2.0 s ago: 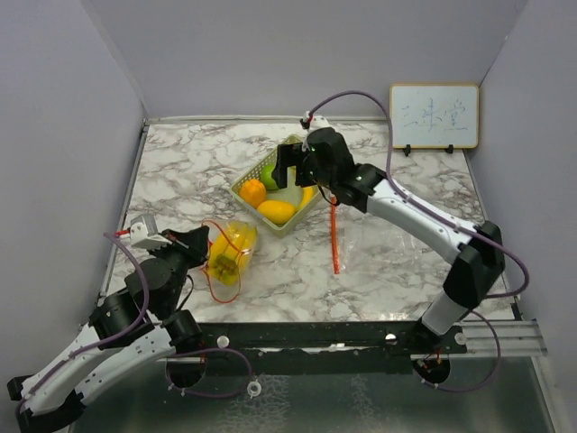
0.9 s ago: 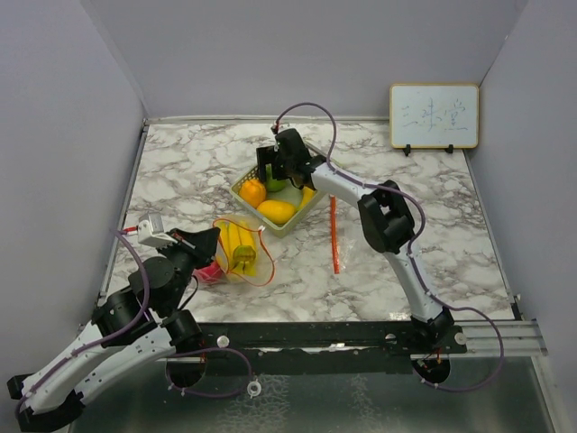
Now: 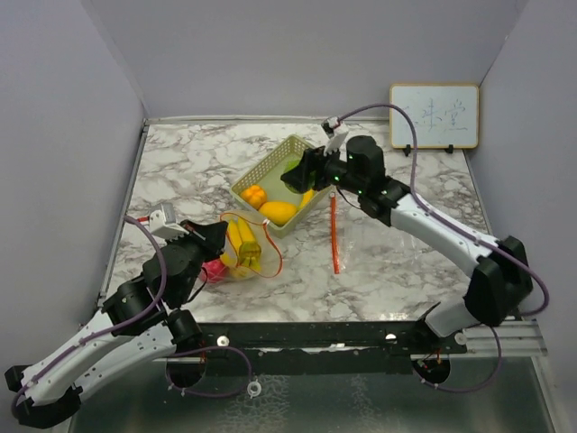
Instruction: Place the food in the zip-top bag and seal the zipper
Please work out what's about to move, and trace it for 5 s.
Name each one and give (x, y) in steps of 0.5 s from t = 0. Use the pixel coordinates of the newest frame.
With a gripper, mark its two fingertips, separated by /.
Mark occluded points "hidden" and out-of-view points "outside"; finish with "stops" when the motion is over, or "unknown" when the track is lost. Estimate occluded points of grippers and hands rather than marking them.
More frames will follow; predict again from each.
green round fruit: (296, 175) (286, 237) (264, 234) (248, 226) (244, 229) (241, 229) (241, 229) (241, 229) (243, 230) (250, 234) (264, 248)
clear zip-top bag with orange zipper: (242, 248) (248, 246) (249, 246) (250, 246) (249, 247) (248, 248) (248, 248) (248, 248) (250, 249) (260, 248) (280, 251)
yellow banana bunch: (241, 247) (245, 245) (247, 247) (249, 248) (250, 249) (251, 251) (251, 251) (251, 251) (252, 253) (261, 246) (273, 243)
red apple: (213, 268) (217, 269) (223, 272) (225, 275) (225, 275) (224, 275) (224, 275) (224, 275) (224, 275) (248, 273) (286, 277)
robot's left gripper: (225, 222)/(225, 222) (233, 218)/(233, 218) (235, 222)/(235, 222) (239, 227)/(239, 227) (231, 229)/(231, 229) (235, 229)/(235, 229) (237, 230)/(237, 230) (238, 231)/(238, 231) (239, 232)/(239, 232) (222, 226)/(247, 223) (228, 205)/(257, 227)
robot's right gripper: (282, 178)/(299, 170) (274, 242)/(281, 227) (250, 234)/(262, 225) (228, 227)/(254, 216) (243, 223)/(270, 210) (250, 215)/(282, 215) (257, 206)/(285, 210) (246, 199)/(275, 205) (260, 208)/(268, 209) (268, 198)/(272, 198) (258, 204)/(261, 201)

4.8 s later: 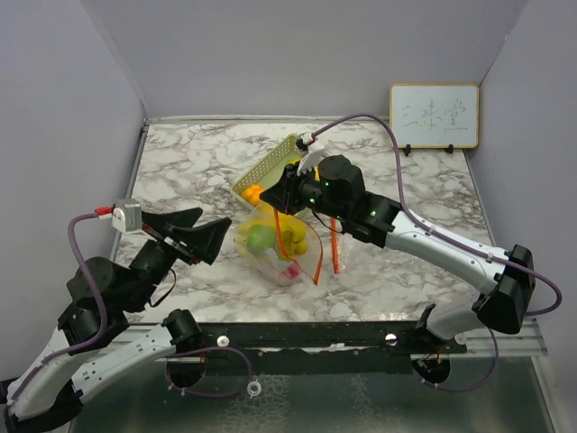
green round fruit: (261, 240) (268, 262) (276, 273) (285, 280) (280, 277) (273, 275) (272, 276) (272, 277) (269, 276) (262, 274) (259, 274)
clear zip-top bag with orange zipper: (278, 245) (284, 259) (291, 266) (297, 270) (293, 267) (287, 265) (285, 266) (285, 267) (282, 267) (274, 266) (271, 267)
yellow banana bunch: (275, 235) (270, 255) (272, 266) (277, 272) (273, 271) (267, 271) (265, 273) (266, 273) (263, 272) (257, 270) (256, 269)
red apple: (287, 272) (285, 286) (292, 292) (302, 294) (298, 288) (293, 284) (292, 285) (293, 286) (289, 286) (277, 285) (273, 287)
robot's left gripper: (204, 208)/(230, 219) (268, 222)/(290, 251) (274, 227)/(288, 265) (289, 226)/(300, 256) (290, 238)/(290, 239) (280, 242)/(280, 242) (280, 243)/(281, 243) (281, 244)/(281, 244) (276, 245)/(276, 246) (268, 242)/(269, 244) (275, 235)/(279, 240)
robot's right gripper: (261, 195)/(264, 194) (263, 213)/(265, 209) (273, 229)/(273, 224) (273, 236)/(273, 232) (276, 235)/(277, 227) (280, 238)/(284, 210) (266, 240)/(265, 225) (261, 238)/(260, 230) (267, 237)/(267, 233) stops

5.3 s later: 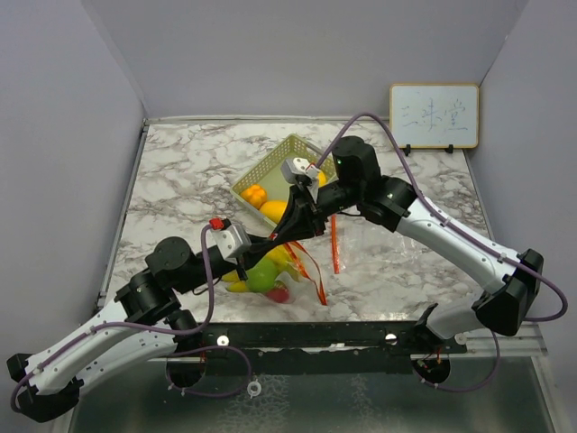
green round fruit: (261, 275) (247, 274) (242, 281) (262, 268) (271, 270) (272, 272) (267, 273) (257, 270) (234, 250) (215, 238) (184, 264)
clear zip-top bag with orange zipper: (275, 271) (261, 271) (252, 281) (275, 278) (283, 282) (284, 282) (280, 282) (272, 275) (250, 246) (231, 231) (192, 255)
yellow banana bunch: (261, 270) (249, 269) (241, 277) (275, 268) (286, 271) (285, 272) (281, 272) (272, 265) (238, 242) (213, 233) (184, 258)
red apple: (277, 290) (259, 288) (247, 304) (269, 292) (280, 296) (282, 297) (276, 296) (265, 289) (245, 260) (233, 245) hidden
robot's left gripper: (278, 239)/(278, 239) (269, 239)/(269, 239) (260, 235)/(263, 239) (277, 224)/(285, 241) (274, 235)/(281, 260) (294, 248)/(295, 252) (291, 250)/(291, 250) (279, 242)/(279, 242) (238, 212)/(239, 212) (208, 196)/(208, 197) (165, 205)/(180, 203)
robot's right gripper: (273, 242)/(272, 239) (271, 241)/(270, 238) (270, 242)/(269, 239) (277, 246)/(276, 243) (288, 249)/(287, 246) (289, 250)/(288, 247) (287, 246)/(286, 243) (281, 243)/(281, 239) (287, 246)/(288, 244) (290, 251)/(296, 238) (312, 214)/(343, 206)

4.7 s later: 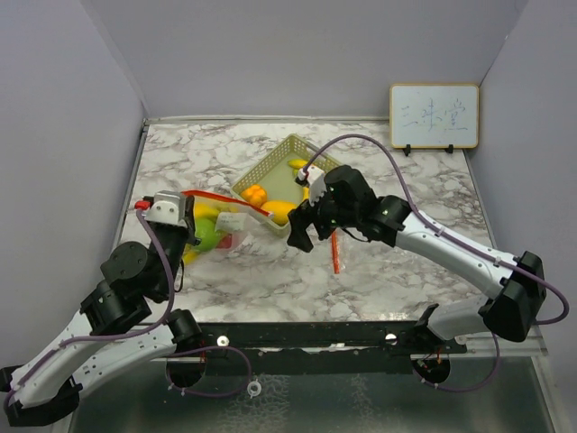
green round fruit: (206, 235) (169, 285) (128, 293) (112, 277) stops
clear zip-top bag with orange zipper: (221, 226) (172, 275) (126, 279) (106, 262) stops
clear zip-top bag with orange zipper: (375, 234) (375, 234) (373, 233) (357, 222) (334, 213) (322, 215) (320, 214) (325, 210) (321, 207) (308, 206) (302, 206)
yellow banana bunch: (202, 231) (171, 277) (138, 283) (124, 271) stops
red apple: (225, 239) hidden (151, 255) stops
robot's left gripper: (192, 195)/(192, 195) (146, 213)/(186, 204) (218, 197)/(254, 204) (238, 206)/(265, 213) (283, 223)/(305, 236) (310, 230)/(320, 239) (316, 230)/(323, 237) (307, 231)/(307, 231) (296, 228)/(302, 232) (313, 234)/(319, 244) (322, 237)/(323, 238)
robot's right gripper: (289, 241)/(310, 219) (326, 219)/(357, 214) (330, 234)/(354, 232) (340, 221)/(342, 221) (318, 215)/(320, 214) (311, 213)/(312, 213) (309, 213)/(310, 213) (318, 209)/(319, 209) (321, 208)/(322, 207) (312, 207)/(313, 206) (310, 210)/(311, 209)

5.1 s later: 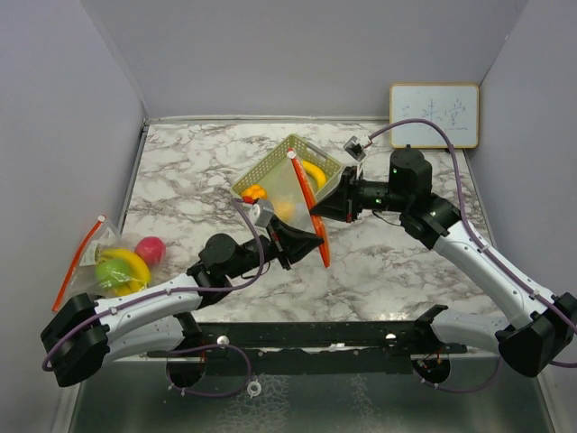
clear zip-top bag with orange zipper: (300, 206) (302, 200) (313, 195) (329, 200) (334, 198) (278, 190) (238, 199) (216, 198) (209, 197) (209, 200) (212, 201)
robot's left gripper: (323, 236)/(323, 237) (300, 232)/(300, 232) (285, 224)/(286, 225) (295, 205)/(316, 214) (312, 204)/(318, 207) (254, 180)/(254, 180) (203, 210)/(203, 210) (196, 210)/(196, 210) (192, 212)/(192, 212) (195, 215)/(196, 215) (196, 215)/(196, 215)
robot's right gripper: (310, 210)/(311, 209) (325, 203)/(327, 202) (333, 199)/(334, 198) (327, 201)/(329, 200) (329, 204)/(330, 202) (328, 192)/(329, 191) (272, 206)/(285, 200) (265, 192)/(288, 176) (251, 185)/(278, 175) (243, 192)/(267, 184) (253, 206)/(268, 201)

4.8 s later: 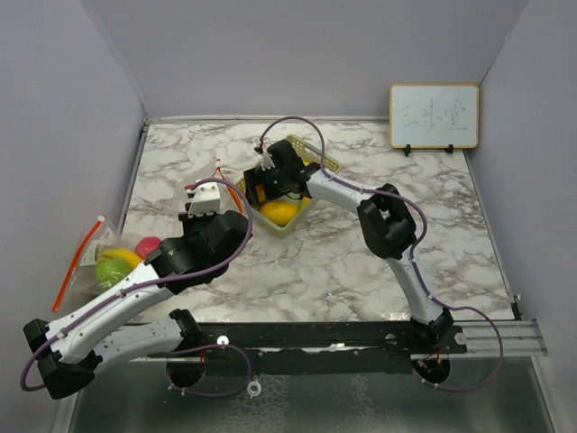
clear zip-top bag with orange zipper: (208, 199) (217, 203) (226, 207) (234, 209) (236, 210) (234, 213) (228, 215) (224, 215) stops
orange bell pepper: (259, 192) (262, 200) (264, 207) (259, 208) (243, 218) (227, 241) (220, 248) stops
yellow mango: (279, 213) hidden hidden hidden (284, 216) (284, 216) (283, 215) (284, 222) (288, 234) (314, 241) (328, 242)
pale green perforated basket: (286, 185) (286, 185) (287, 186) (288, 186) (288, 187) (288, 187) (288, 187) (288, 194) (286, 205) (303, 213) (316, 215)
yellow banana: (309, 171) (310, 172) (311, 174) (311, 173) (308, 172) (307, 172) hidden hidden (294, 189) (308, 192) (321, 192)
yellow banana: (305, 189) (305, 190) (305, 190) (304, 190) hidden hidden (305, 192) (305, 198) (306, 208) (325, 213) (339, 214)
robot's left gripper: (195, 215)/(195, 215) (204, 217)/(204, 217) (218, 215)/(219, 215) (228, 214)/(228, 214) (237, 210)/(237, 210) (240, 220)/(240, 220) (210, 214)/(210, 214) (206, 217)/(206, 217) stops
robot's right gripper: (244, 203)/(267, 195) (260, 206)/(276, 200) (267, 210)/(277, 198) (255, 230)/(256, 221) (247, 213)/(258, 207) (245, 216)/(267, 201) (256, 185)/(284, 172) (279, 206)/(299, 187) (279, 223)/(293, 200) (306, 234)/(328, 217) (305, 196)/(333, 181)

